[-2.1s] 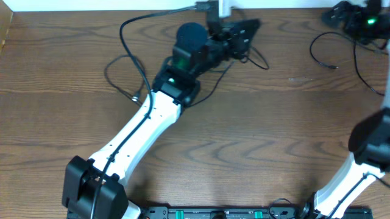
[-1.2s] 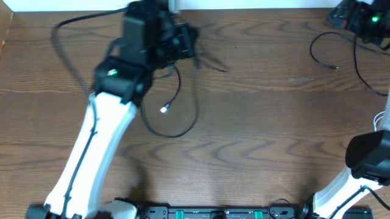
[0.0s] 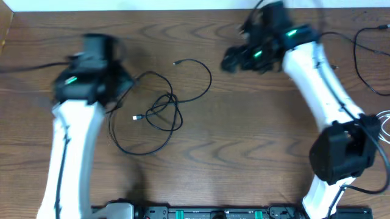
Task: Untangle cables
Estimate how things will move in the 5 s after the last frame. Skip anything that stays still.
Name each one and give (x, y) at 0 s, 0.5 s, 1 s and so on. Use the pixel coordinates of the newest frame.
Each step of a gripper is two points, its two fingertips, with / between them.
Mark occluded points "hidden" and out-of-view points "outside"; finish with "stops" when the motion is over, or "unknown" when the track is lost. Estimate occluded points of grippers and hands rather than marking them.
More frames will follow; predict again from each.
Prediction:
black USB cable with silver plug: (160, 108) (160, 108) (165, 108) (204, 95) (255, 73) (270, 69) (285, 66) stops
robot's left gripper: (96, 94)/(119, 76) (64, 123)/(87, 93) (64, 126)/(88, 95) stops
robot's right gripper: (218, 69)/(243, 67) (160, 105)/(184, 92) (170, 96)/(179, 92) (217, 78)/(217, 78) (280, 65)/(280, 65) (301, 59)/(301, 59) (306, 41)/(336, 46) outside outside outside outside

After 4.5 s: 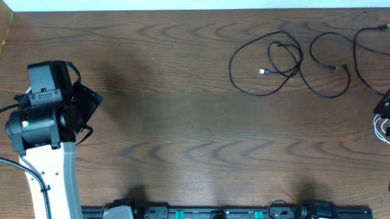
robot's right gripper: outside outside (384, 130)/outside (372, 157)/outside (365, 135)/outside (343, 121)/(385, 127) (320, 115)/(353, 124) (311, 119)/(341, 127) (312, 118)/(343, 126) (311, 118)/(344, 126) (307, 120)/(343, 124)

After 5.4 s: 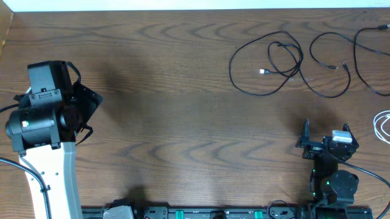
robot's left gripper: (64, 127)/(88, 95) (64, 127)/(88, 95) (70, 128)/(96, 98) (73, 165)/(102, 139) (97, 141)/(128, 132) (105, 125)/(139, 123) (115, 125)/(147, 124) (116, 121)/(149, 125) stops

